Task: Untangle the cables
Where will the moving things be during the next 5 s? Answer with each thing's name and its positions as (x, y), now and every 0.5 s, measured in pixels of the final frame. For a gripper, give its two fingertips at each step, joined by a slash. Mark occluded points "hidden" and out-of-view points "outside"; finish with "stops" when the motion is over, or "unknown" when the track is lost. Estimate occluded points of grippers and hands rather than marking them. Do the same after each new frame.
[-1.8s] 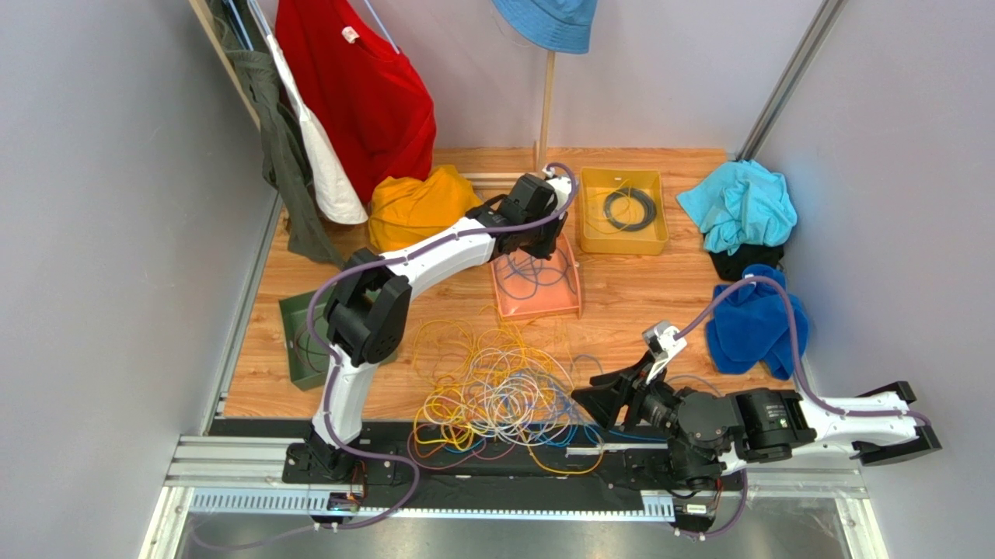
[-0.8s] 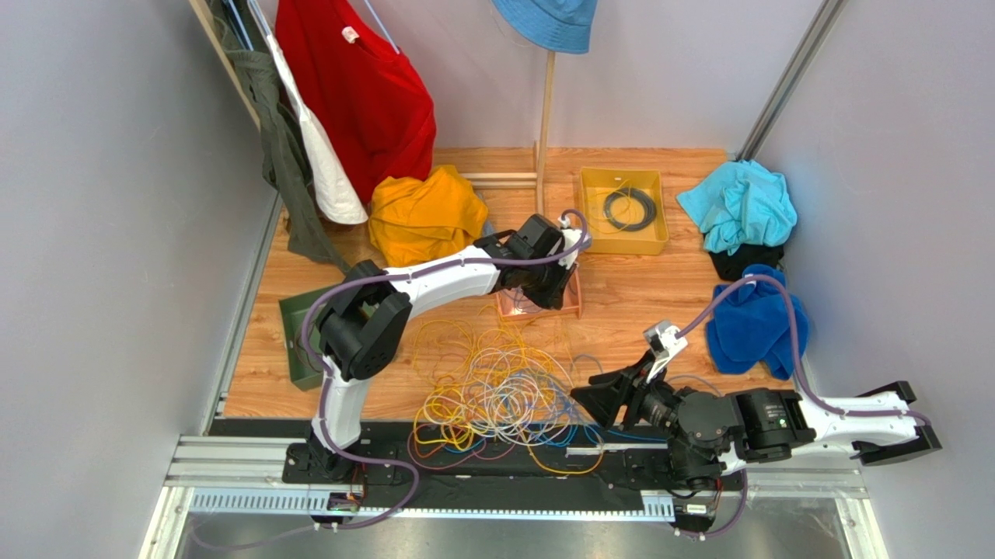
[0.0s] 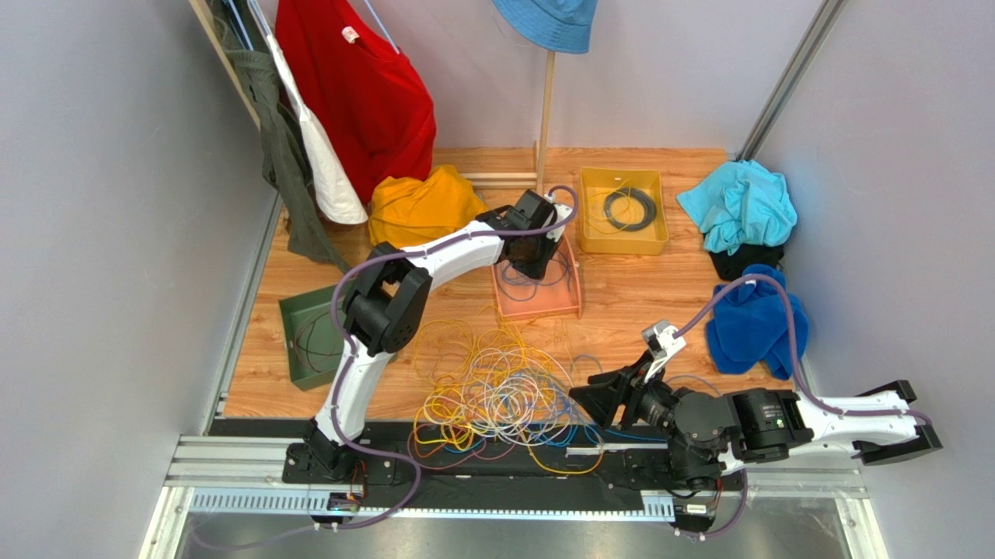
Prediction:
thin yellow cable: (497, 365) (497, 365) (497, 365) (497, 365) (497, 365) (509, 355) (517, 332) (552, 239) (582, 215) (610, 204) (622, 202)
robot's left gripper: (542, 277)/(542, 277) (518, 265)/(550, 284) (495, 241)/(533, 261) (451, 340)/(490, 354) (425, 354)/(462, 361) (413, 351)/(448, 356) (405, 351)/(440, 356) (449, 354)/(474, 374) (448, 359)/(472, 377) (435, 365)/(460, 378) (434, 367)/(462, 379)
robot's right gripper: (572, 392)/(589, 380) (571, 392)/(588, 380) (568, 391)/(586, 380) (542, 412)/(563, 398) (546, 394)/(549, 392) (553, 319)/(553, 319) (522, 286)/(522, 286) (619, 203)/(619, 203) (574, 216)/(574, 216) (601, 177)/(601, 177) (625, 139)/(625, 139)

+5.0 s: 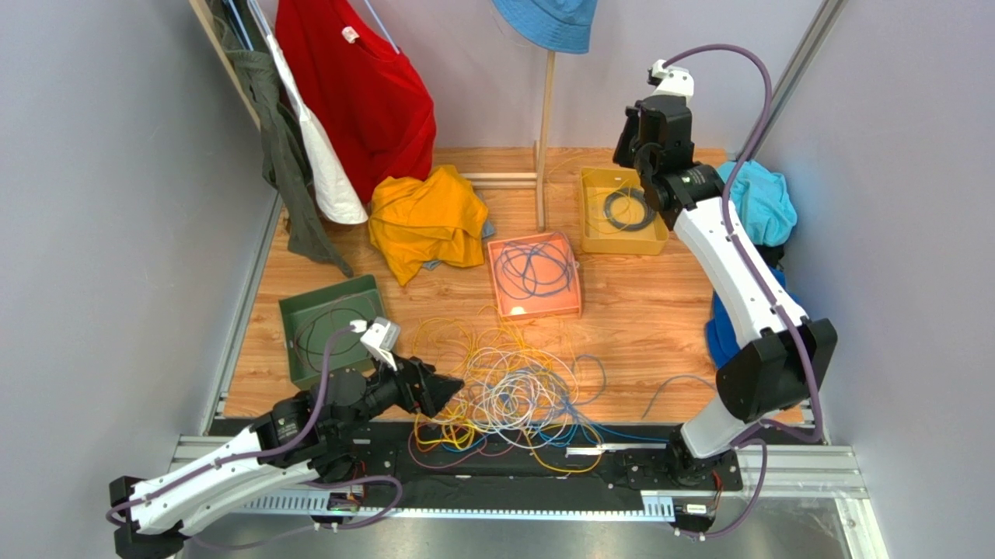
thin yellow cable: (516, 377) (516, 377) (516, 377) (516, 377) (516, 377) (516, 377) (530, 351) (551, 284) (570, 263) (604, 208) (607, 173)
robot's left gripper: (435, 367)/(462, 380) (436, 370)/(465, 382) (437, 370)/(467, 381) (437, 370)/(466, 380) (436, 370)/(465, 379) (437, 372)/(466, 381) (436, 366)/(464, 375) (430, 337)/(454, 356) (463, 337)/(484, 363) (451, 371)/(476, 384) (440, 374)/(468, 382)
robot's right gripper: (627, 139)/(627, 139) (638, 163)/(638, 163) (622, 200)/(648, 207) (610, 231)/(640, 241) (557, 350)/(584, 346) (570, 351)/(576, 351) (565, 284)/(565, 284) (605, 227)/(605, 227) (604, 233)/(604, 233) (627, 161)/(627, 161) (631, 111)/(631, 111)

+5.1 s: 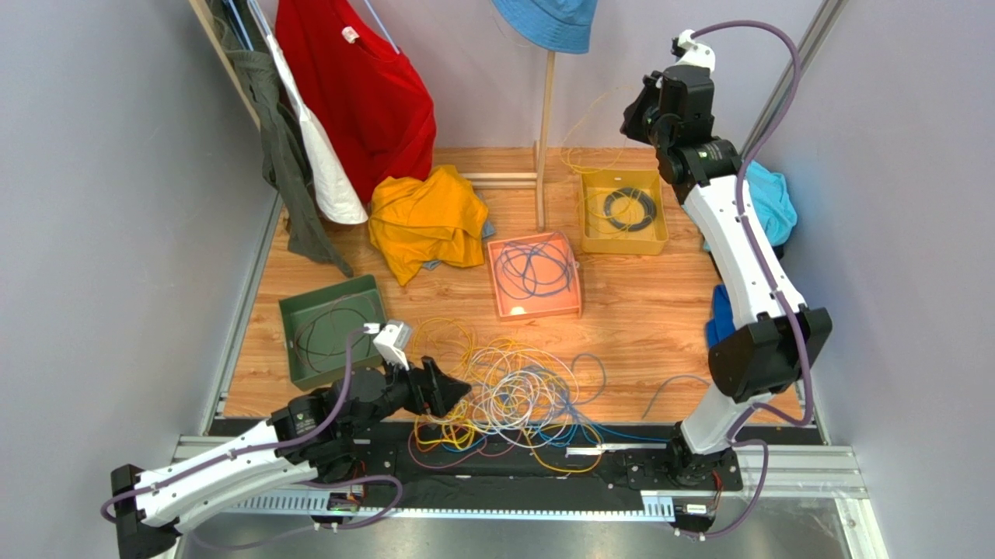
thin yellow cable: (606, 168) (612, 183) (619, 205) stops
thin yellow cable: (479, 363) (479, 363) (479, 363) (479, 363) (479, 363) (479, 363) (479, 363) (479, 363) (480, 350) (474, 303) (486, 319)
robot's left gripper: (440, 376)/(469, 384) (443, 380)/(472, 388) (447, 380)/(477, 388) (451, 384)/(481, 391) (453, 384)/(483, 391) (449, 380)/(478, 387) (444, 373)/(473, 381) (489, 358)/(515, 368) (503, 317)/(503, 317) (462, 235)/(462, 235) (497, 261)/(497, 261)
robot's right gripper: (632, 110)/(632, 110) (638, 108)/(638, 108) (677, 143)/(677, 143) (653, 186)/(655, 187) (648, 174)/(672, 186) (556, 227)/(581, 231) (542, 344)/(563, 341) (573, 338)/(591, 337) (578, 347)/(594, 346) (557, 364)/(573, 358) (573, 346)/(586, 331)

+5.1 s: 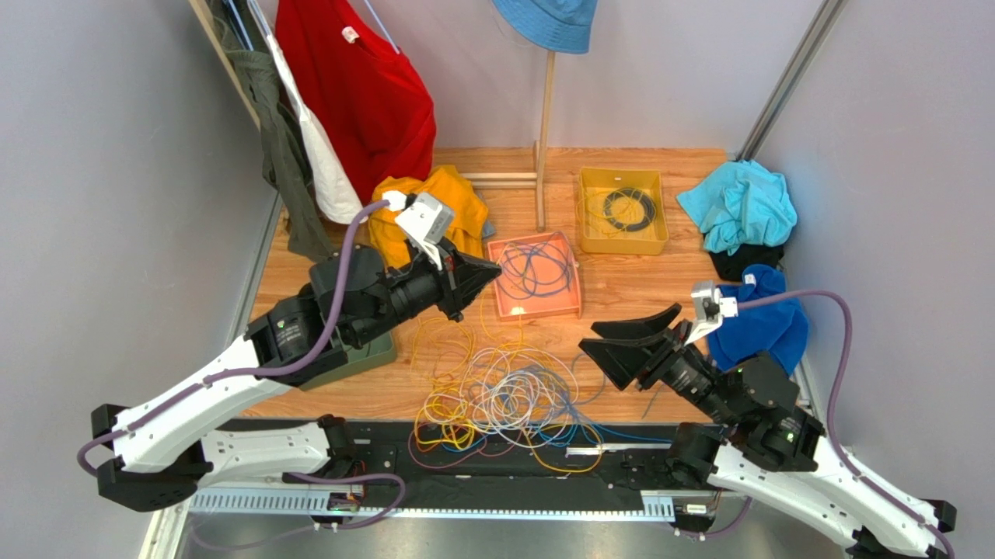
thin yellow cable: (488, 323) (497, 334) (501, 334) (550, 282) (623, 188) (620, 187) (620, 193) (617, 204) (611, 209) stops
robot's left gripper: (499, 267)/(499, 267) (523, 288)/(523, 288) (530, 294)/(530, 294) (442, 271)/(482, 289) (412, 320)/(447, 330) (416, 339)/(449, 348) (422, 342)/(456, 351) (429, 347)/(462, 357) (438, 352)/(470, 362) stops
robot's right gripper: (578, 342)/(590, 326) (514, 348)/(526, 329) (496, 320)/(500, 314) (568, 248)/(568, 248) (616, 126)/(616, 126) (620, 99)/(620, 99) (625, 90)/(625, 90) (617, 147)/(617, 147) (598, 170)/(618, 175) (629, 190)/(656, 198) (597, 186)/(621, 190)

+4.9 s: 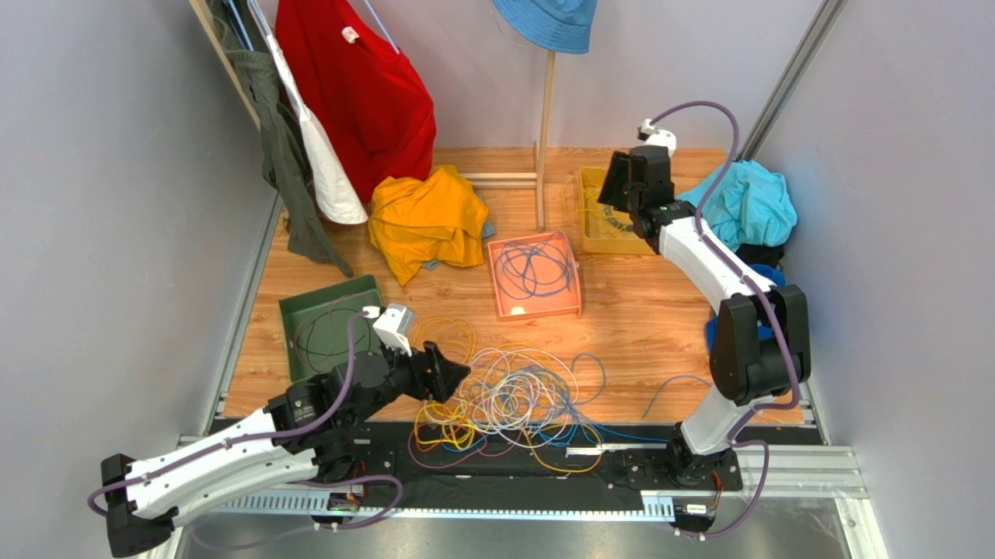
robot's right gripper: (607, 188)/(631, 193) (574, 205)/(596, 204) (576, 211)/(596, 210) (586, 212)/(586, 212) (590, 207)/(599, 208) (585, 198)/(601, 200) (584, 201)/(597, 203) (584, 206)/(593, 207) stops

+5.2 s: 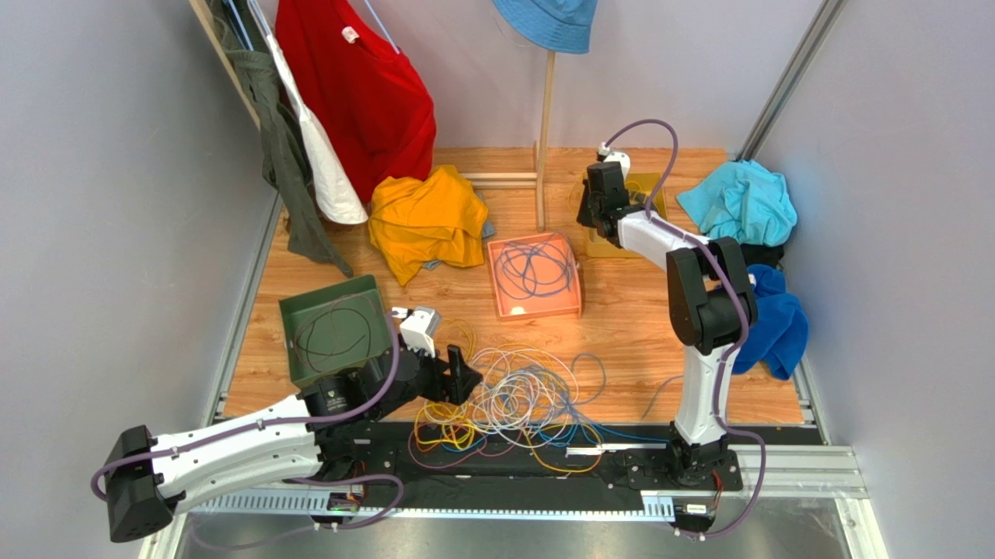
robot's right gripper: (588, 212)/(591, 213) (593, 202)/(593, 202) (615, 184)/(615, 184) (654, 162)/(654, 162) (646, 191)/(646, 191) (642, 231)/(642, 231) (636, 199)/(637, 199) (630, 190)/(655, 199) (613, 214)/(637, 224) (551, 336)/(571, 332) (544, 368)/(561, 363)

